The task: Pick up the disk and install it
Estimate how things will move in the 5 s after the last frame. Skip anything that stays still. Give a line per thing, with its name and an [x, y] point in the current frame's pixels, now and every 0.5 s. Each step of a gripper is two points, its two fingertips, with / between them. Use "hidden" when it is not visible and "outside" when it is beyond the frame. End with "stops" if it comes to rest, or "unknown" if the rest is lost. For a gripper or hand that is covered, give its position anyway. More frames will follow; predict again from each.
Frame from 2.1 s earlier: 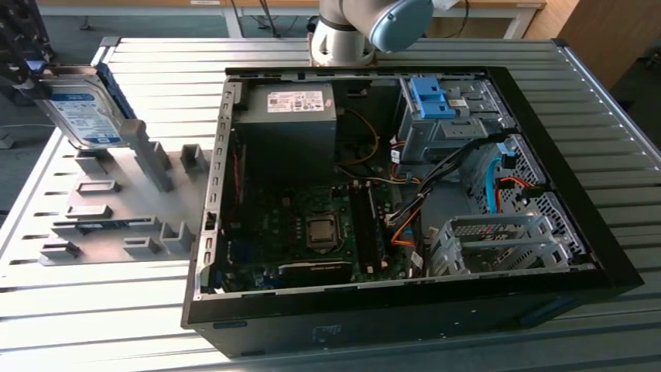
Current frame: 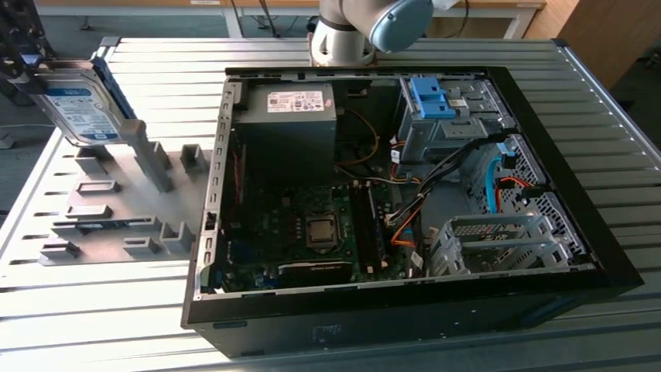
hard disk in blue caddy: [85, 102] [84, 101] [83, 100] [82, 98] [81, 97] [79, 96] [78, 94] [77, 92] [76, 90] stops
gripper: [48, 78]/[40, 92] [47, 76]/[39, 90] [46, 75]/[38, 89] [45, 74]/[37, 88] [43, 72]/[35, 86] [42, 70]/[34, 84] [41, 68]/[32, 82] [40, 67]/[31, 81] [38, 65]/[30, 79] [36, 62]/[28, 76] [35, 60]/[26, 74]

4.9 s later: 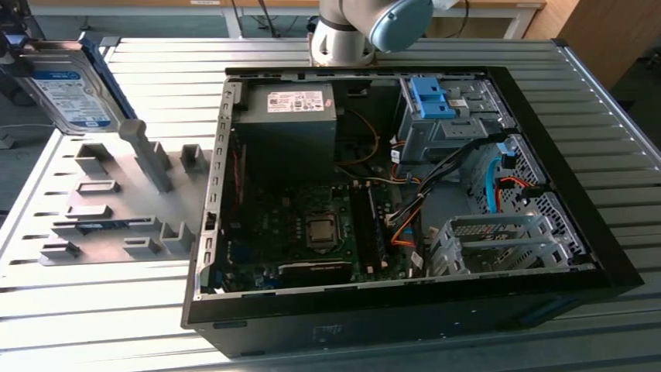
hard disk in blue caddy: [74, 87] [73, 85] [72, 83] [71, 81] [70, 80] [68, 79] [67, 77] [66, 75] [64, 73] stops
gripper: [35, 60]/[26, 75] [33, 58]/[24, 72] [31, 56]/[22, 70] [30, 54]/[21, 68] [29, 52]/[19, 66] [27, 50]/[18, 64] [26, 48]/[17, 62] [24, 46]/[14, 60] [22, 43]/[12, 57] [20, 40]/[10, 54] [18, 37]/[8, 52]

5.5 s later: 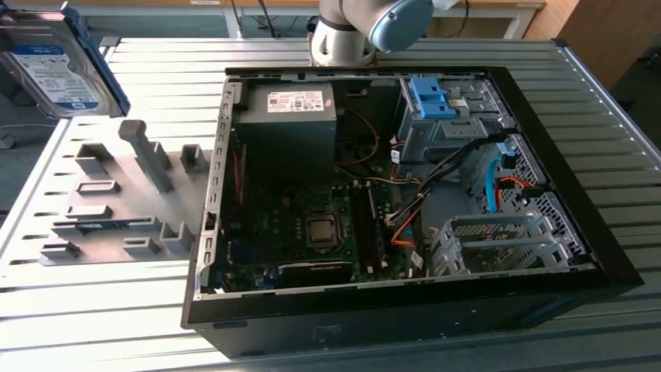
hard disk in blue caddy: [61, 66] [60, 64] [58, 61] [56, 58] [54, 55] [53, 52] [51, 49] [50, 46] [48, 44] [47, 41] [45, 38]
gripper: [16, 35]/[6, 49] [14, 32]/[4, 46] [12, 30]/[2, 44] [9, 26]/outside [5, 20]/outside [2, 17]/outside outside outside outside outside outside

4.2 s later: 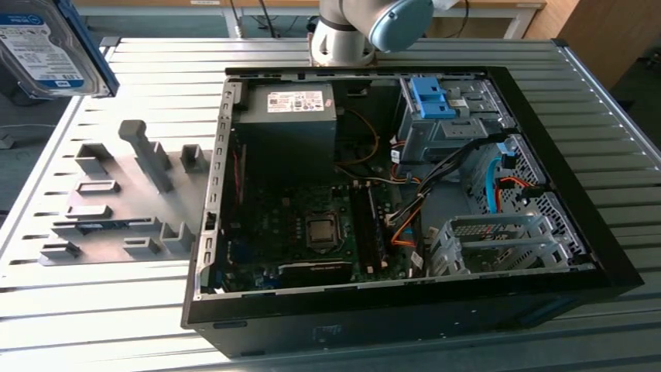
hard disk in blue caddy: [48, 42] [46, 40] [45, 37] [43, 35] [41, 32] [39, 29] [38, 27] [36, 25] [35, 23] [33, 21] [32, 18]

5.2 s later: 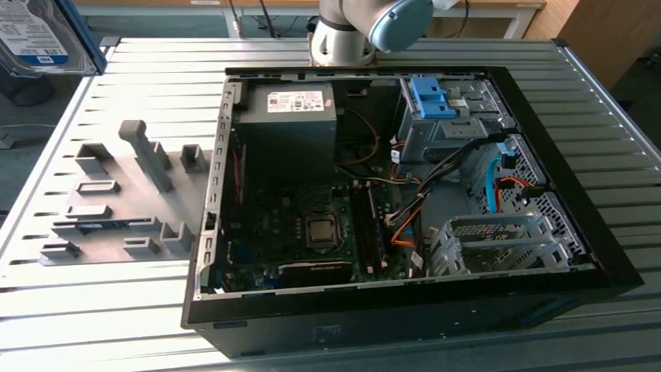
hard disk in blue caddy: [31, 17] [29, 14] [27, 12] [25, 9] [23, 6] [21, 4] stops

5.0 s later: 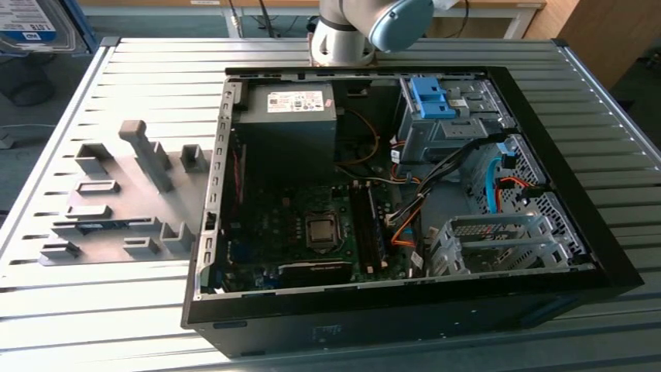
hard disk in blue caddy: [20, 1] [22, 1] [24, 1] [26, 1] [28, 1] [30, 1] [33, 1] [35, 1] [38, 1] stops

